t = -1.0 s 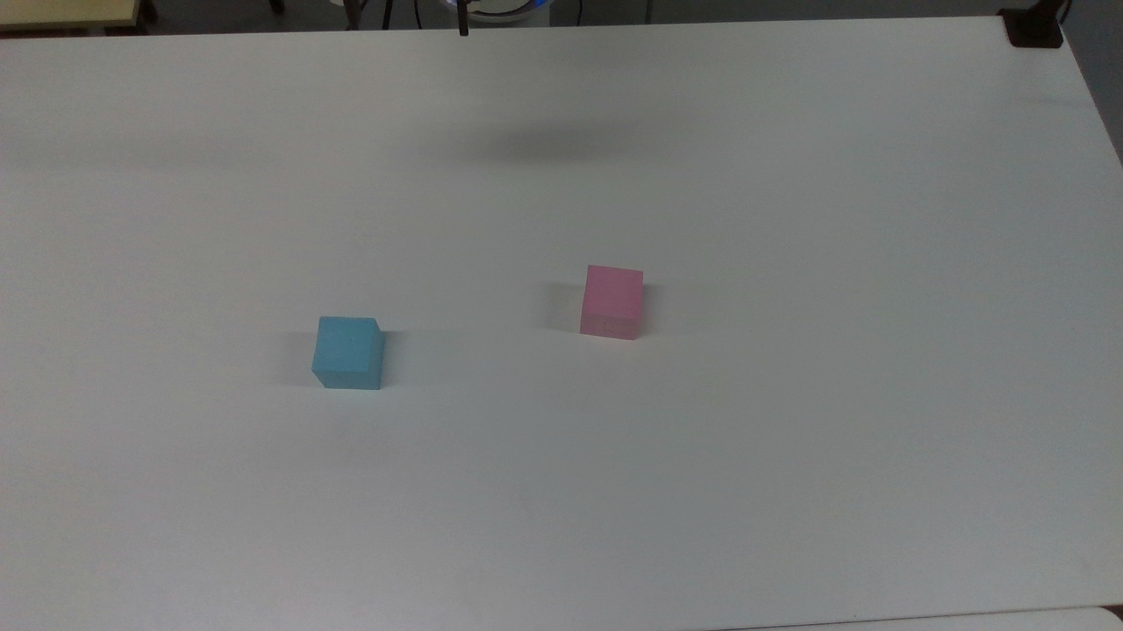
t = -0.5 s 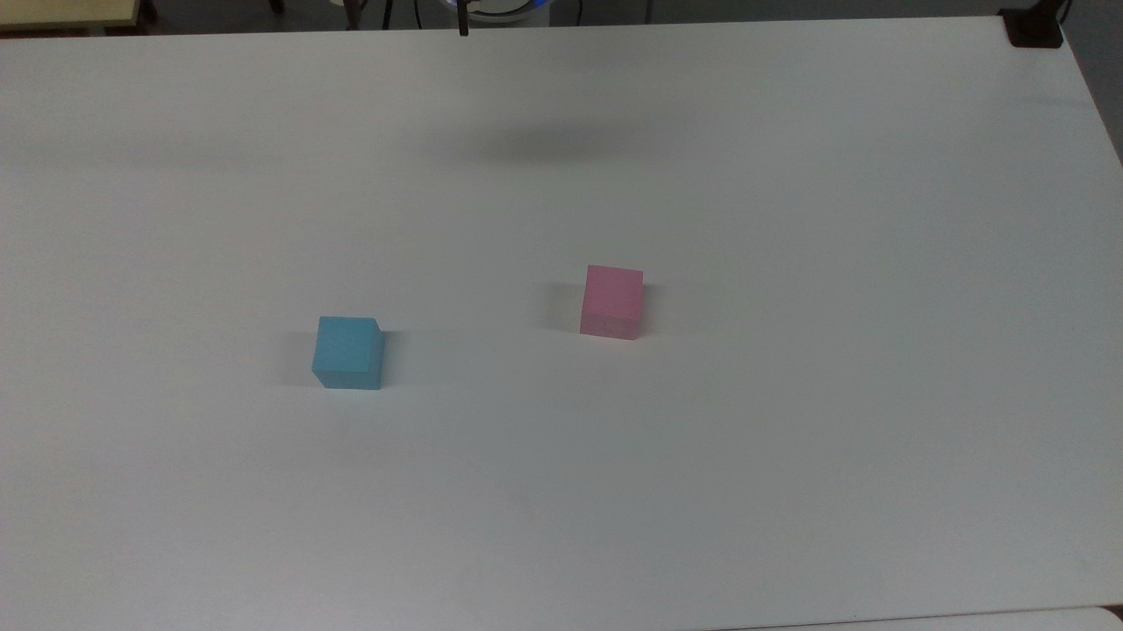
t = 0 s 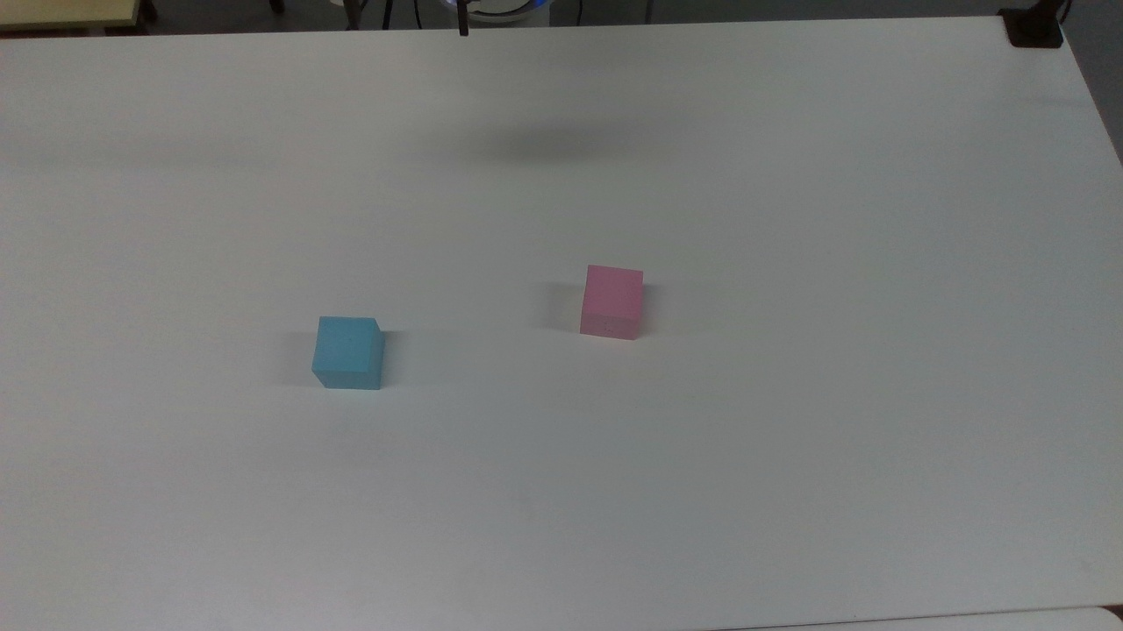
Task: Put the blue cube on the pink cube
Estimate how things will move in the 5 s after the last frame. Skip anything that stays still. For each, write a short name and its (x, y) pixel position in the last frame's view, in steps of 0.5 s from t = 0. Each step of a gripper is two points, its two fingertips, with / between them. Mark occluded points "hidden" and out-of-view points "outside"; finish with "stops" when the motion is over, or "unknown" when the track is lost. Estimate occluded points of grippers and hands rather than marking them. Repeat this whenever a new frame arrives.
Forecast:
blue cube: (347, 352) (347, 352) (347, 352) (347, 352) (347, 352) (347, 352) (353, 357) (404, 332) (515, 267) (611, 247) (619, 265)
black two-finger gripper: (353, 30)/(463, 33) (339, 31)/(450, 37) (270, 124)/(377, 126) (254, 234)/(354, 242) (278, 308)/(371, 320) (291, 325)/(378, 339) (307, 341)/(380, 357) (373, 321)/(433, 333) (485, 259)/(546, 270) (582, 238)/(640, 250) (590, 255)/(648, 268)

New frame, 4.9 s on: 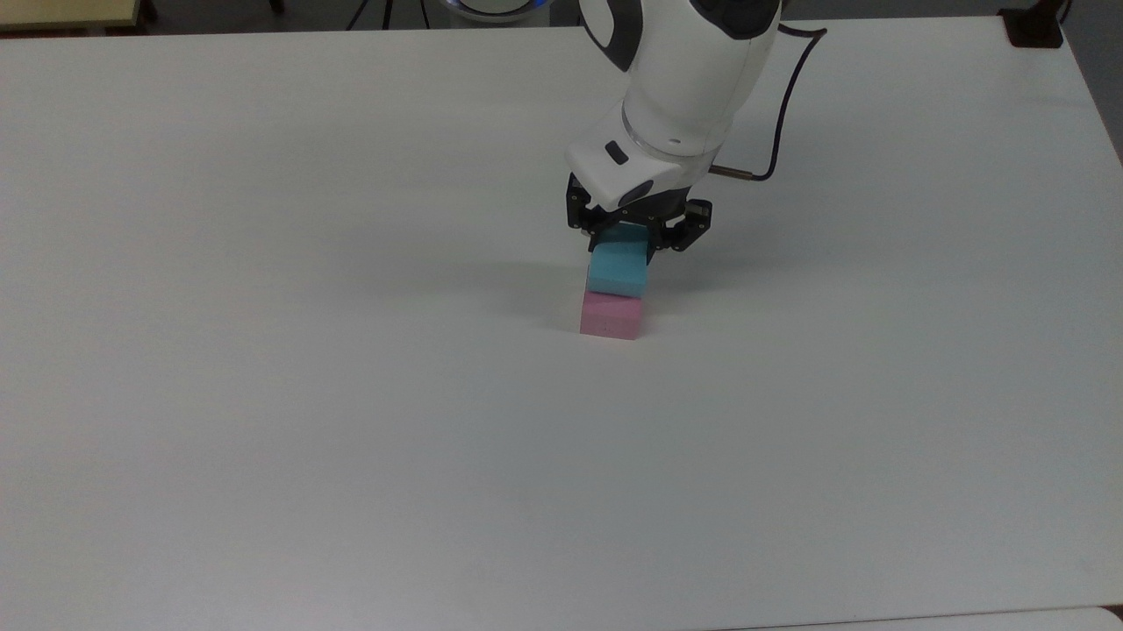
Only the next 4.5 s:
blue cube: (619, 259) (618, 280) stops
black two-finger gripper: (590, 251)/(648, 263) (590, 268)/(648, 283) (559, 240)/(647, 266) (470, 121)/(567, 157) (384, 24)/(490, 64) (331, 9)/(443, 34) (325, 11)/(437, 32) outside outside outside

